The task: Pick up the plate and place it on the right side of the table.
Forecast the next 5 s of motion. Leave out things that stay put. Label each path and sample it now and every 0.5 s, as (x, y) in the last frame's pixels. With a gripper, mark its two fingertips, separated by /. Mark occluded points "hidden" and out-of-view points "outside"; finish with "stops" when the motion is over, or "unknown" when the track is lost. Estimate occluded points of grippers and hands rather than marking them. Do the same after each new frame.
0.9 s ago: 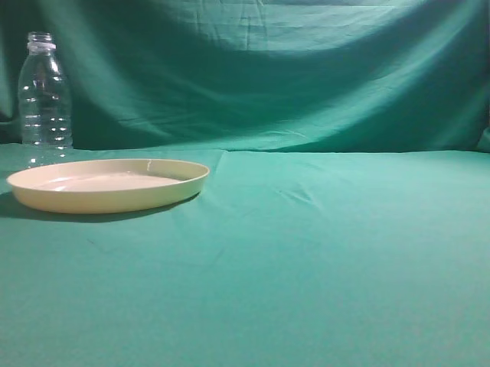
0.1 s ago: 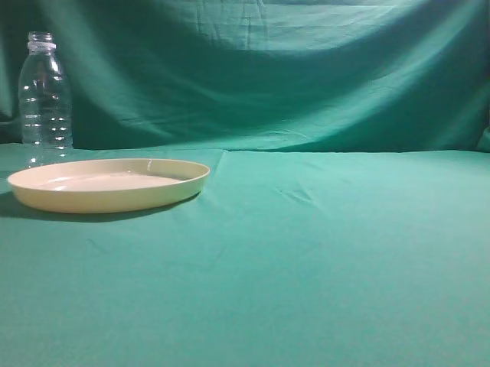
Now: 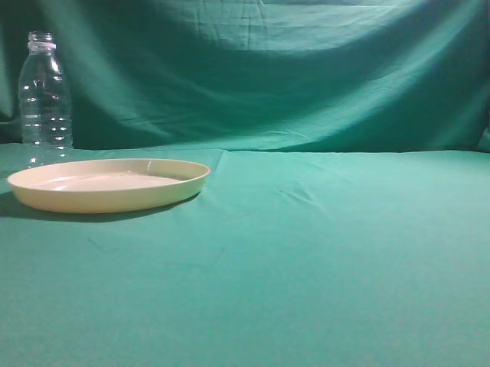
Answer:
cream plastic plate: (109, 185) (109, 185) (109, 185) (108, 185) (108, 185) (107, 185) (199, 138) (295, 144) (390, 167) (466, 185) (466, 185)
black robot gripper: outside outside outside outside outside (194, 183)/(214, 187) (265, 104)/(276, 103) outside outside outside outside

